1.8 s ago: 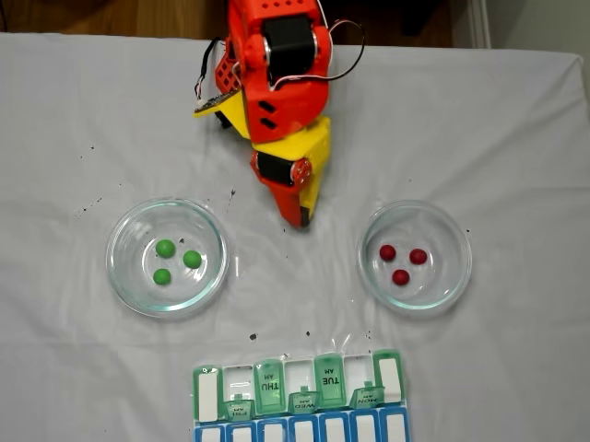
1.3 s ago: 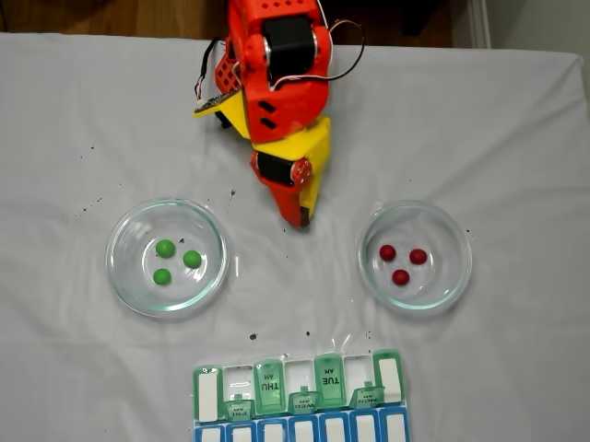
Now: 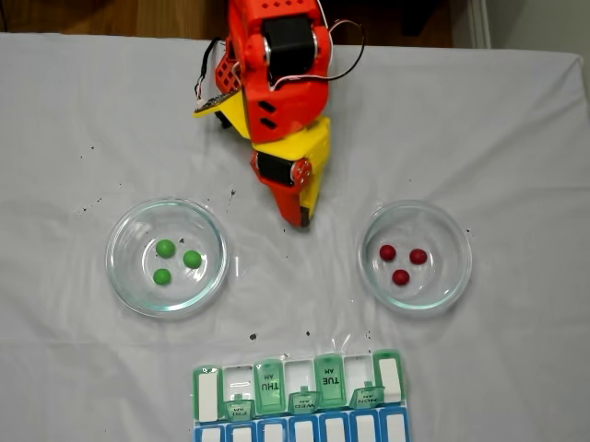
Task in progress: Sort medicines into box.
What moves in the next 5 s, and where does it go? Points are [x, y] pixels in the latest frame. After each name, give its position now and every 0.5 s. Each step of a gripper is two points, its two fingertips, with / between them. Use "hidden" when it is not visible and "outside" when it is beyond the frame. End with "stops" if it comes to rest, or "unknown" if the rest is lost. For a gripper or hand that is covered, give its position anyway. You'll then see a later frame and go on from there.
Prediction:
gripper: [288, 173]/[286, 176] [288, 173]/[286, 176] [288, 173]/[286, 176] [290, 175]/[290, 175] [267, 200]/[267, 200] [307, 216]/[307, 216] [416, 174]/[418, 176] [423, 192]/[423, 192] [409, 231]/[421, 236] [415, 235]/[442, 249] [406, 240]/[433, 258]

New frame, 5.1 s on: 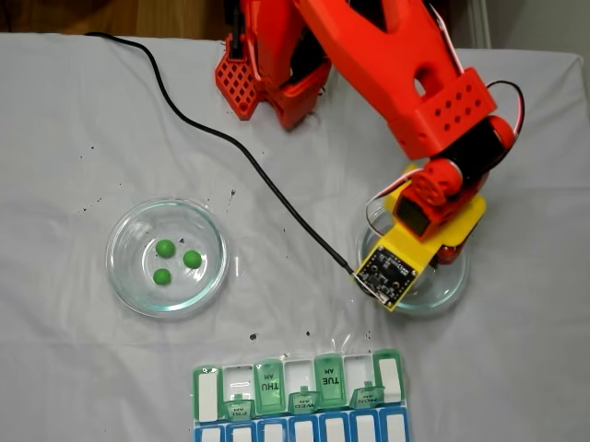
gripper: [405, 241]/[431, 260] [402, 241]/[426, 260] [403, 240]/[432, 263] [400, 242]/[420, 258] [397, 235]/[405, 241] [406, 236]/[415, 242] [357, 329]/[362, 340] [345, 353]/[350, 364] [368, 366]/[374, 376] [360, 368]/[365, 378] [357, 369]/[368, 387]

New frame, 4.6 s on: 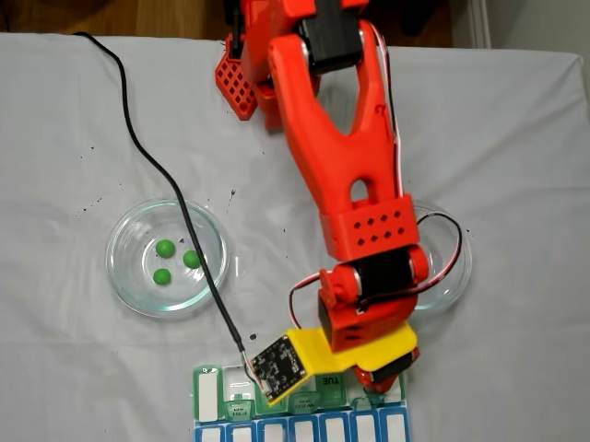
gripper: [357, 366]/[363, 376] [359, 365]/[373, 387] [368, 348]/[371, 353] [409, 246]/[409, 246] [402, 231]/[402, 231] [393, 258]/[400, 259] [390, 267]/[408, 268] [385, 267]/[414, 271] [380, 272]/[412, 276] [386, 284]/[417, 289] [386, 281]/[416, 286]

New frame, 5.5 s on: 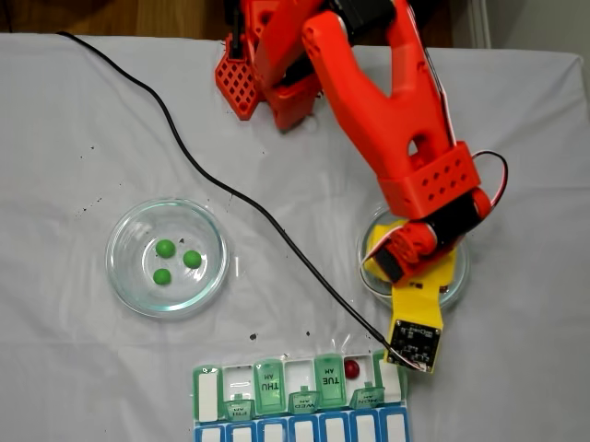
gripper: [384, 277]/[394, 280] [407, 298]/[416, 305] [347, 337]/[353, 348] [299, 366]/[303, 377] [300, 380]/[305, 391] [309, 378]/[325, 410] [383, 336]/[383, 337] [402, 263]/[415, 269] [380, 249]/[407, 261] [373, 247]/[399, 258] [373, 248]/[392, 256]

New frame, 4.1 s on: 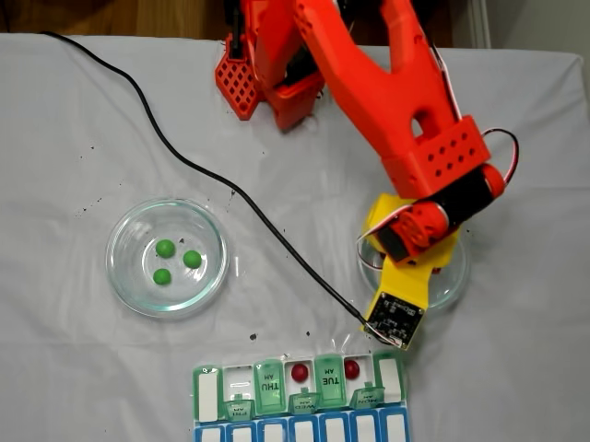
red pill: [387, 252] hidden hidden hidden hidden hidden hidden hidden hidden [239, 378] [239, 378]
gripper: [377, 248]/[404, 260] [372, 245]/[398, 257] [373, 246]/[383, 250] [389, 257]/[398, 262] [382, 329]/[390, 339] [292, 358]/[297, 368] [239, 368]/[243, 378] [233, 393]/[239, 410] [229, 391]/[241, 422] [209, 353]/[209, 354] [184, 271]/[184, 271]

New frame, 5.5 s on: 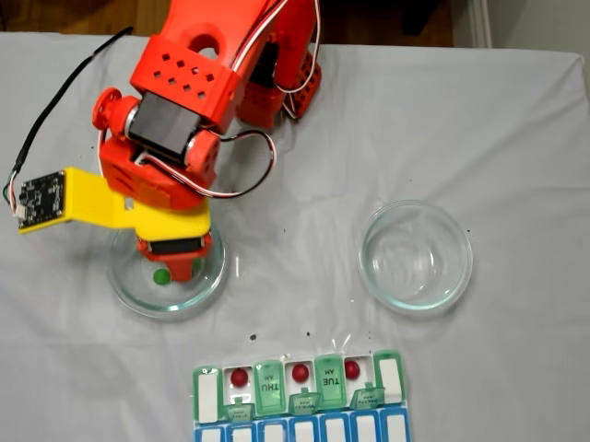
green pill: [192, 259] [192, 259] hidden hidden hidden hidden hidden hidden hidden [333, 347] [338, 341]
gripper: [179, 249]/[181, 277] [178, 239]/[182, 269] [183, 239]/[188, 270] [185, 240]/[191, 273] [190, 239]/[197, 268] [194, 236]/[202, 264] [194, 237]/[197, 249] [193, 237]/[195, 247] [192, 297]/[193, 307] [331, 353]/[337, 362] [346, 357]/[353, 365]

